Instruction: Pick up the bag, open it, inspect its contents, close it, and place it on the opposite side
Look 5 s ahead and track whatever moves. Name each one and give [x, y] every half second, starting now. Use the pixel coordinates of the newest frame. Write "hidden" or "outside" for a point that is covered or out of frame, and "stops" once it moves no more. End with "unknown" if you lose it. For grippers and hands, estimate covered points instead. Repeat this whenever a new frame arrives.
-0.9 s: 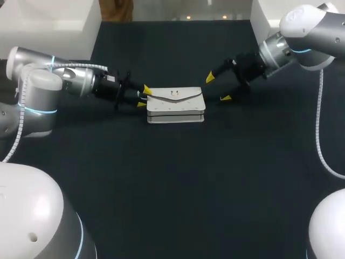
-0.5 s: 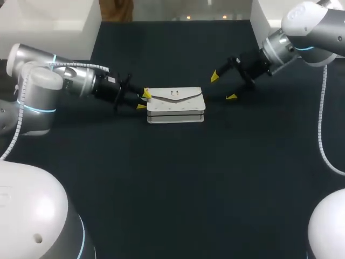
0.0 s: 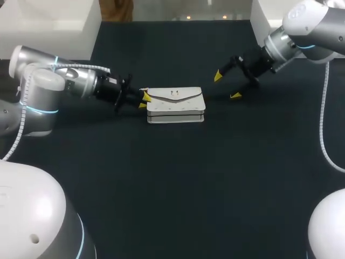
white handbag: [176, 105] [176, 105] [169, 104] [162, 102] [146, 99] [130, 95] [113, 92] [106, 90] [97, 88] [81, 83] [67, 78]
robot's left gripper: [147, 101] [148, 101] [143, 99] [137, 95] [123, 90] [107, 87] [87, 83] [80, 80] [74, 78] [54, 71] [43, 67]
robot's right gripper: [226, 88] [229, 87] [232, 85] [235, 84] [249, 79] [267, 72] [286, 67] [287, 67] [293, 69] [298, 66] [290, 65]

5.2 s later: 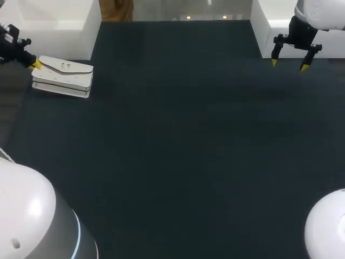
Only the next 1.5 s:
white handbag: [63, 77] [52, 74] [46, 73] [40, 72]
robot's left gripper: [37, 66] [26, 65] [18, 66] [12, 66]
robot's right gripper: [289, 65] [285, 65] [279, 65] [277, 65]

